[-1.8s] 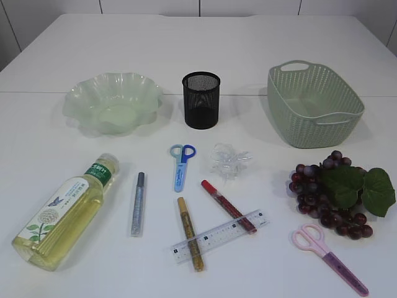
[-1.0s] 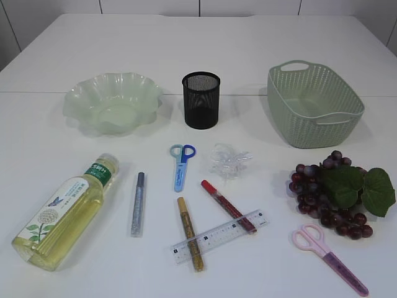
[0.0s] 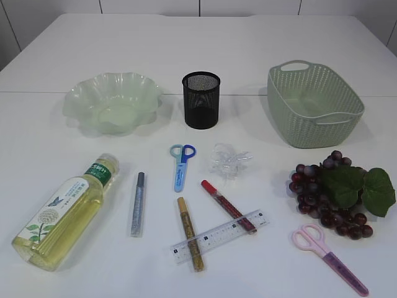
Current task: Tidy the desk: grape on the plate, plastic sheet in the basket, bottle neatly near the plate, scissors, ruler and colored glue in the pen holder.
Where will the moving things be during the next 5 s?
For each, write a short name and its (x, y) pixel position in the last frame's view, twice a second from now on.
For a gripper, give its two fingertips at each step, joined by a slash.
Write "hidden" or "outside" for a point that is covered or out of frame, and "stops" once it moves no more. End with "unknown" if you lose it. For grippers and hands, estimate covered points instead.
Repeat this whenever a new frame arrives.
robot's right gripper: outside outside outside (357, 132)/(387, 149) (331, 170)/(369, 169) (308, 196)/(343, 192) (305, 193)/(337, 186) (304, 205)/(335, 197) (306, 200)/(337, 192) (299, 194)/(329, 188) (298, 204)/(328, 197)

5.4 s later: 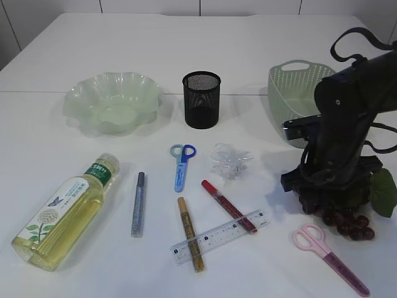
purple grape bunch with leaves: (342, 196) (341, 196) (341, 196) (341, 196) (342, 197) (351, 198) (359, 190) (357, 166) (341, 127) (315, 104) (294, 90)
robot's right gripper: (307, 207)/(337, 200) (303, 208)/(333, 203) (298, 204)/(328, 200) (302, 209)/(328, 205) (313, 211)/(321, 210) (327, 204)/(335, 203) (349, 187)/(358, 186) (366, 149)/(376, 148) (347, 93)/(357, 93) (329, 67)/(338, 69) (288, 42)/(297, 47)

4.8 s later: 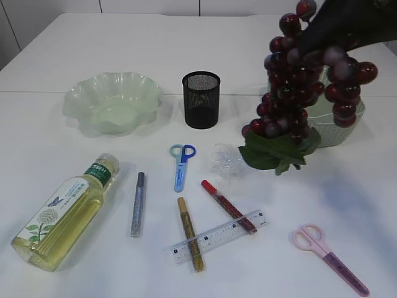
purple grape bunch with leaves: (300, 92) (287, 88) (271, 87) (256, 88) (242, 89) (233, 91) (235, 93) (236, 94) (234, 96) (233, 96) (226, 99)
robot's left gripper: outside (22, 100)/(46, 116) (120, 83)/(135, 106) (209, 72)/(229, 103) (248, 73)/(273, 100) (254, 79)/(266, 91) (259, 83)/(266, 91) (260, 84)/(266, 91) (259, 85)/(264, 91) (255, 85)/(260, 90) (244, 98)/(250, 103)
robot's right gripper: (305, 50)/(314, 54) (278, 40)/(286, 45) (241, 33)/(249, 41) (228, 21)/(236, 30) (222, 14)/(230, 23) (222, 14)/(230, 23) (226, 19)/(234, 27) (229, 23)/(237, 31) (223, 15)/(250, 38) (253, 40)/(283, 53) (255, 41)/(285, 54)

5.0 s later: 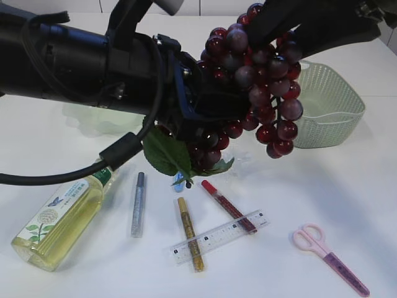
purple grape bunch with leaves: (226, 99) (220, 104) (210, 128) (162, 145) (94, 138) (52, 104) (51, 50) (71, 34) (89, 37) (103, 51) (105, 60)
robot's left gripper: (244, 98)/(250, 103) (241, 104)/(247, 109) (228, 130)/(232, 136) (185, 161)/(188, 167) (112, 138)/(117, 143) (41, 99)/(49, 103) (53, 36)/(61, 38) (68, 11)/(75, 11) (88, 24)/(94, 24) (102, 48)/(108, 47) (101, 54)/(111, 53)
robot's right gripper: (255, 41)/(285, 54) (261, 44)/(291, 56) (275, 51)/(306, 58) (294, 60)/(325, 63) (317, 62)/(349, 60) (319, 62)/(351, 59) (320, 62)/(352, 60) (331, 62)/(364, 57) (335, 61)/(367, 56) stops

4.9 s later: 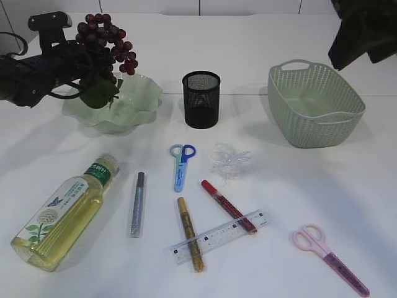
purple grape bunch with leaves: (104, 60) (107, 63) (107, 69) (105, 76) (107, 85) (117, 97) stops
robot's left gripper: (101, 54)/(111, 53) (101, 54)/(112, 53) (102, 60)/(115, 60) (101, 66)/(114, 67) (103, 78)/(115, 79) (103, 85)/(120, 86) (101, 82)/(120, 81) (63, 44)/(88, 42) (112, 79)/(136, 79) (120, 107)/(148, 109) (97, 119)/(125, 123)
robot's right gripper: (335, 61)/(367, 56) (337, 61)/(369, 55) (339, 60)/(371, 54) (340, 60)/(373, 54) (341, 60)/(373, 54) (341, 60)/(373, 54) (341, 60)/(373, 54) (341, 60)/(373, 54) (341, 60)/(373, 54) (341, 60)/(373, 54) (299, 95)/(330, 93)

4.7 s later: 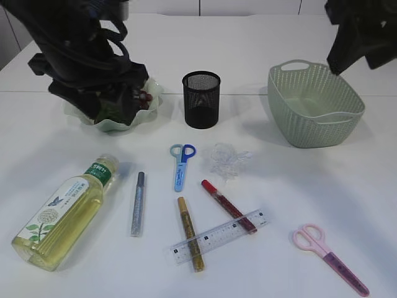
crumpled clear plastic sheet: (230, 161) (230, 161) (230, 161) (229, 161) (225, 160) (222, 159) (216, 157) (212, 157) (208, 157) stops
robot's left gripper: (101, 115)/(130, 119) (90, 105)/(120, 109) (71, 71)/(104, 71) (68, 68)/(101, 69) (65, 67)/(98, 68) stops
robot's right gripper: (332, 68)/(364, 63) (286, 114)/(316, 111) (250, 111)/(276, 109) (236, 136)/(260, 134) (231, 157)/(254, 155) (226, 167)/(249, 166) (214, 150)/(237, 151) (210, 147)/(232, 148) (206, 143)/(228, 145) (204, 148)/(226, 150) (203, 145)/(225, 148)

